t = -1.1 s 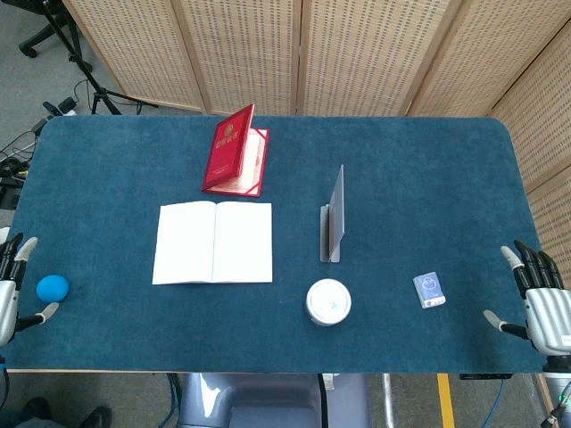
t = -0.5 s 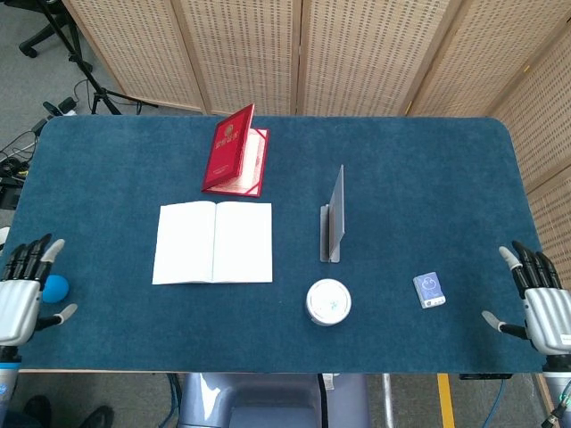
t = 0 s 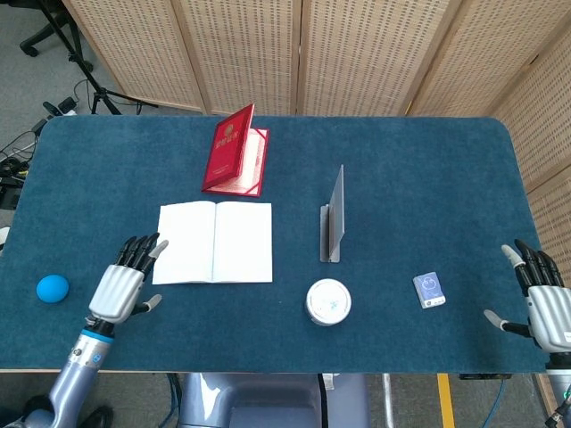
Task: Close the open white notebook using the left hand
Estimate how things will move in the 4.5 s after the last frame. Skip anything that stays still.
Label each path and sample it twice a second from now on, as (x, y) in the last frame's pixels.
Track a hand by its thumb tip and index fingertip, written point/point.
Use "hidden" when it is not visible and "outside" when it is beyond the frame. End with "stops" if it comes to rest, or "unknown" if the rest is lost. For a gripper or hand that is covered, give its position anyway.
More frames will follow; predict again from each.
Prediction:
white notebook: (214, 243) (214, 243) (214, 243) (214, 242) (214, 241) (212, 239) (207, 235) (213, 232) (236, 236) (249, 240)
left robot hand: (161, 296)/(167, 242) (184, 288)/(191, 238) (188, 287)/(194, 239) (191, 285)/(195, 236) (188, 281)/(191, 231) (184, 276)/(188, 230) (178, 267)/(185, 229) (190, 263)/(204, 229) (231, 273)/(252, 252) (259, 277)/(287, 258)

